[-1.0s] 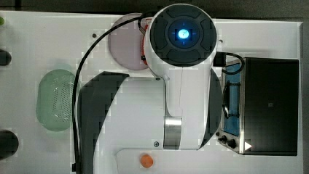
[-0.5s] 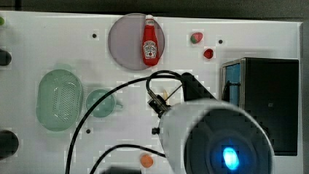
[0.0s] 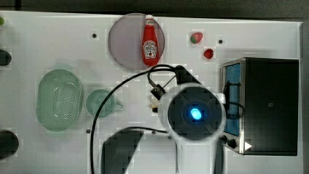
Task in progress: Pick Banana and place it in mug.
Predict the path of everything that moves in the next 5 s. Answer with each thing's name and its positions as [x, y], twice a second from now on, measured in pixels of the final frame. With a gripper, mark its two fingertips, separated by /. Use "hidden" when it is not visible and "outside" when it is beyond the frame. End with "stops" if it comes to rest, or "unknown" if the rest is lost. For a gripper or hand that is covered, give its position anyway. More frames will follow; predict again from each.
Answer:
peeled yellow banana: [159, 102] [159, 102] [159, 102] [159, 102] [162, 103] [167, 105] hidden hidden [100, 131] [93, 122] hidden
gripper: [184, 119]/[162, 97] [179, 118]/[159, 107] [176, 107]/[155, 103] [176, 108]/[157, 106] [167, 104]/[158, 104] [173, 113]/[164, 112] [181, 100]/[170, 99] [166, 115]/[154, 113] [105, 126]/[95, 124] [97, 114]/[87, 112] [104, 111]/[91, 106]

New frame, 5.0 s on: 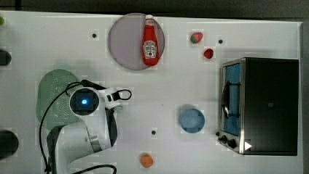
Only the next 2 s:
gripper: [104, 111]/[91, 105] [107, 110]/[85, 100] [109, 114]/[83, 100] [167, 126]/[141, 99] [198, 133]/[176, 105]

